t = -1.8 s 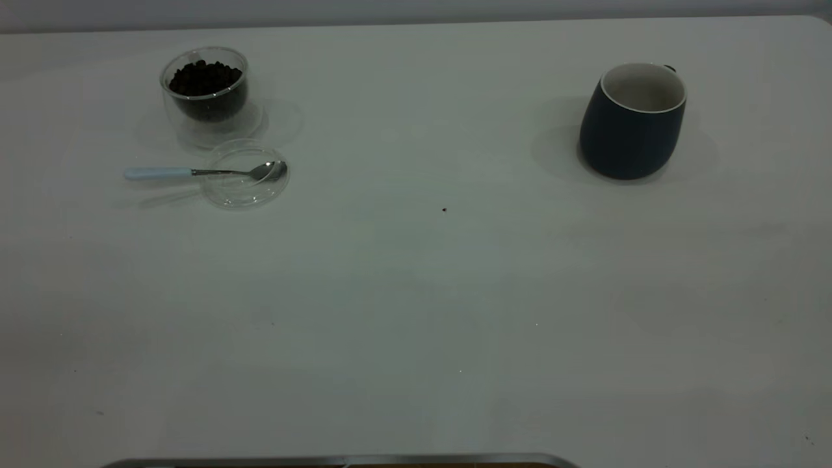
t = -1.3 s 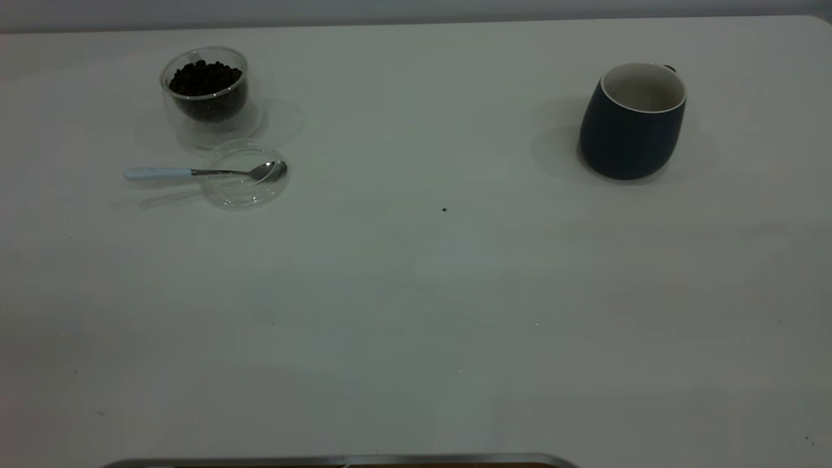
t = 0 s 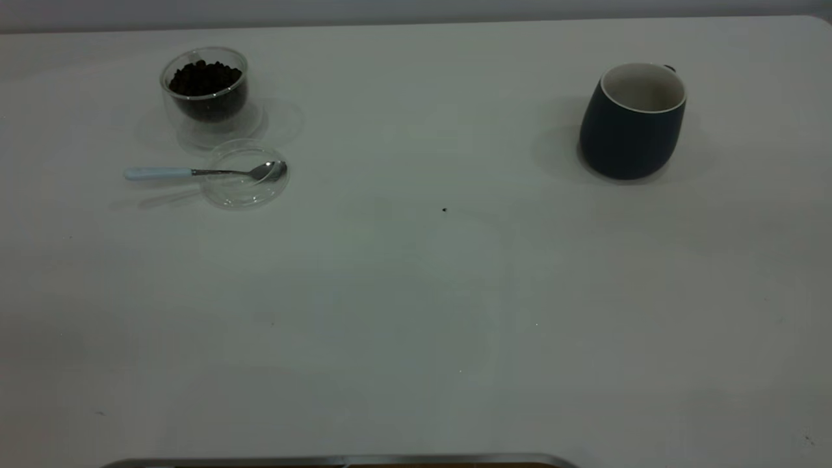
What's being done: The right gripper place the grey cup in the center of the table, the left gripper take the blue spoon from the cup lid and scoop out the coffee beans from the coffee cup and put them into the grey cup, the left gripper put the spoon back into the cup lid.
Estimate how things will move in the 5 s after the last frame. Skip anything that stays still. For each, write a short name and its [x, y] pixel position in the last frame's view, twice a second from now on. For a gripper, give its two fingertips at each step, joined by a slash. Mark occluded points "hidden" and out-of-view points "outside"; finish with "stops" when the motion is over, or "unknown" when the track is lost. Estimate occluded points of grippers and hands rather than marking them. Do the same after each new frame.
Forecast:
dark grey mug: [633, 121] [633, 121] [633, 121] [633, 121] [619, 122] [559, 125] [482, 136] [433, 143] stops
robot's right gripper: outside outside outside [739, 144]/[756, 93] [687, 149]/[699, 100] [627, 147]/[633, 98] [529, 157]/[530, 105] [485, 145]/[499, 94] outside outside outside

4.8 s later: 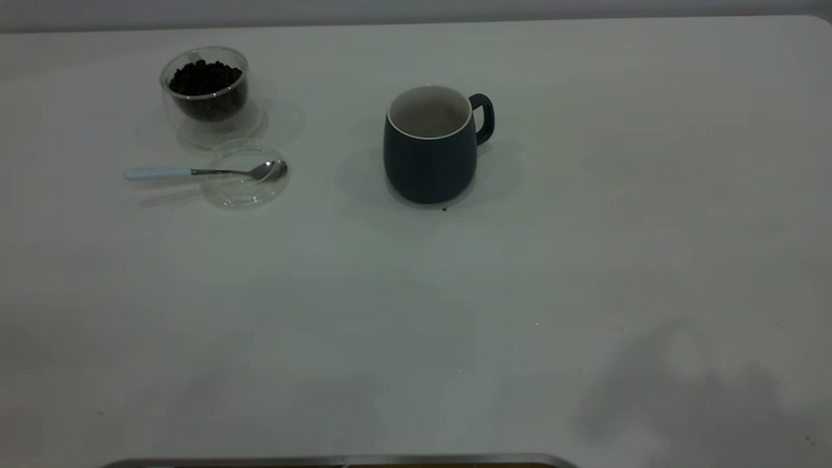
robot's left gripper: outside outside outside outside outside outside outside outside outside/[69, 75] outside/[14, 118] [2, 186]/[30, 145]

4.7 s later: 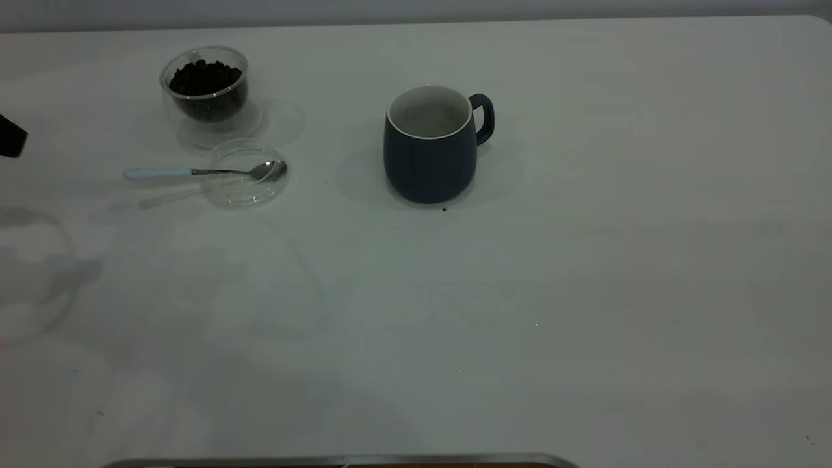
blue-handled spoon: [207, 172] [207, 172] [207, 172] [207, 172] [207, 172] [208, 168] [210, 165] [202, 155] [139, 99] [92, 48] [110, 23]
clear glass lid: [244, 174] [244, 174] [244, 174] [244, 174] [244, 174] [245, 174] [245, 173] [252, 172] [262, 175] [270, 177] [270, 177]
robot's left gripper: outside/[11, 136] [20, 186]/[46, 145] [81, 187]/[100, 149] [140, 181]/[158, 144] [150, 180]/[167, 144] [155, 171]/[164, 149] [159, 163]/[162, 155] [157, 159]/[159, 152] [101, 151]/[101, 143] outside outside

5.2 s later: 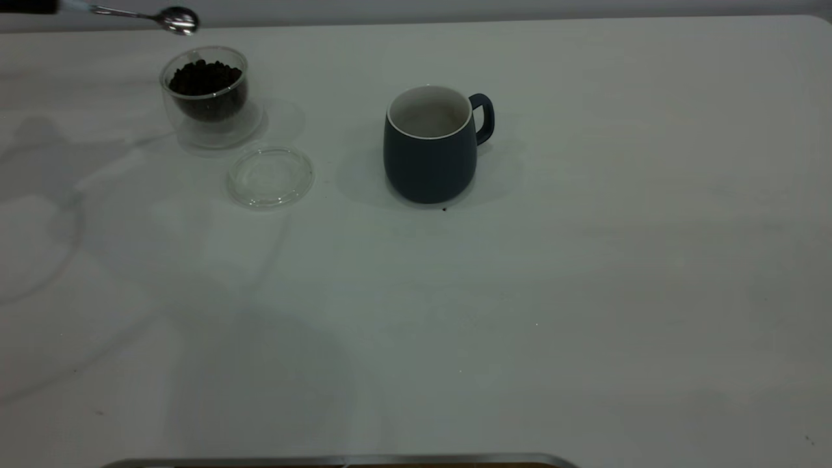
blue-handled spoon: [117, 13] [132, 33] [147, 53] [158, 70] [156, 74] [154, 77] [150, 80] [139, 79] [136, 75] [133, 64] [122, 60]
robot's left gripper: outside [87, 14]/[90, 16] [101, 55]/[105, 57] [105, 55]/[109, 53] [105, 62]/[109, 56] [107, 70]/[111, 63] [108, 70]/[112, 62] [92, 70]/[95, 61] [85, 68]/[88, 59] [85, 57]/[88, 47] [67, 54]/[69, 44]

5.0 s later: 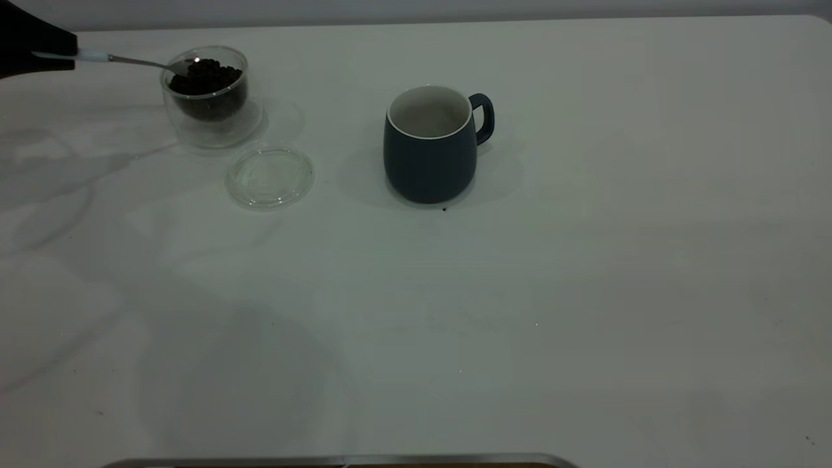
blue-handled spoon: [121, 60] [120, 51] [122, 39] [133, 30] [184, 29] [252, 35] [309, 46] [347, 60] [357, 63] [329, 50] [233, 52]
robot's left gripper: [66, 54]/[67, 44] [60, 46]/[61, 35] [61, 33]/[61, 22] [62, 23]/[61, 12] [120, 22]/[120, 11] [197, 26]/[198, 16] [253, 33]/[255, 22] [291, 44]/[293, 35] [297, 47]/[299, 41] [286, 35]/[288, 29] [163, 30]/[163, 20]

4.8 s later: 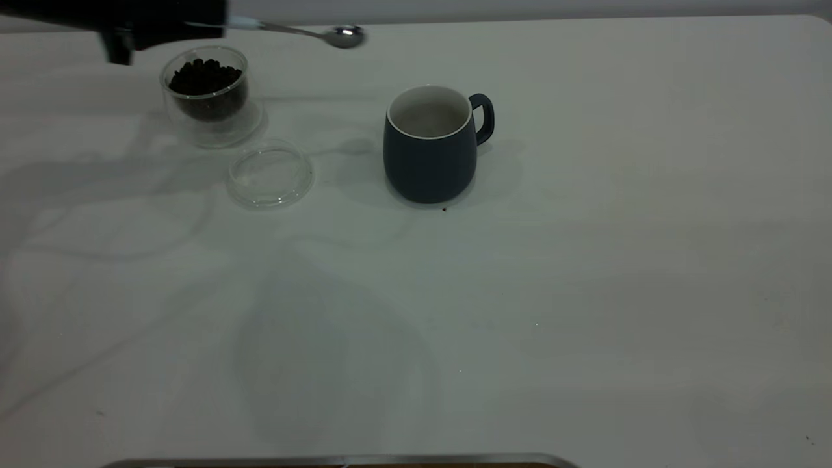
blue-handled spoon: [277, 29] [167, 87] [152, 114] [172, 128] [196, 143] [230, 163] [229, 165] stops
robot's left gripper: [212, 20]/[213, 10] [103, 75]/[105, 66] [91, 97]/[93, 88] [121, 127]/[122, 118] [140, 131]/[142, 123] [179, 152]/[182, 145] [177, 157]/[183, 142] [158, 172]/[176, 145] [61, 44]/[87, 17] outside outside

